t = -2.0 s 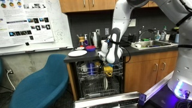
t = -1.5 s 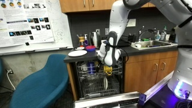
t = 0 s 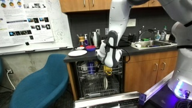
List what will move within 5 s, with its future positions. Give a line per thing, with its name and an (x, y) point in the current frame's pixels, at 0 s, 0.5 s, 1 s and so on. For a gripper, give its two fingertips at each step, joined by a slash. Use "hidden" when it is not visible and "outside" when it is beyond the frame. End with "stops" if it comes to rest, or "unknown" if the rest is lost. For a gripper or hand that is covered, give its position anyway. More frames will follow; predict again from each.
gripper: (100, 66)/(97, 72) (101, 68)/(98, 74) (102, 68)/(100, 74) (101, 69)/(99, 75) (101, 67)/(99, 73) (100, 66)/(99, 72) (100, 66)/(98, 72) (100, 63)/(99, 69) (100, 61)/(99, 68) (99, 62)/(98, 68) (97, 68)/(97, 73)

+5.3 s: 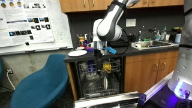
gripper: (98, 69)/(99, 74) (98, 71)/(101, 75) (97, 70)/(102, 73) (97, 71)/(102, 74) (103, 83)/(109, 86) (108, 89)/(115, 92) (115, 95)/(122, 97) (113, 99)/(120, 101) (112, 104)/(119, 106) (112, 107)/outside outside

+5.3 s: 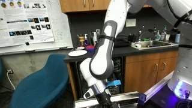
stainless steel dishwasher door: (107, 101) (107, 101) (107, 101) (107, 101) (107, 101) (107, 101) (107, 101) (107, 101) (106, 99) (105, 94) (103, 90)
gripper: outside outside outside outside outside outside outside outside outside (94, 95)/(101, 104) (97, 88)/(104, 96)

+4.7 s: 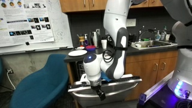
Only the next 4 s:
stainless steel dishwasher door: (104, 91) (103, 89) (102, 86) (102, 86) (101, 84) stops
gripper: (95, 91)/(102, 99) (97, 84)/(103, 91) (97, 78)/(102, 86) (96, 76)/(101, 84) (93, 66)/(97, 75) (95, 69)/(99, 78) (97, 74)/(102, 82) (104, 73)/(111, 81) (104, 73)/(111, 81)

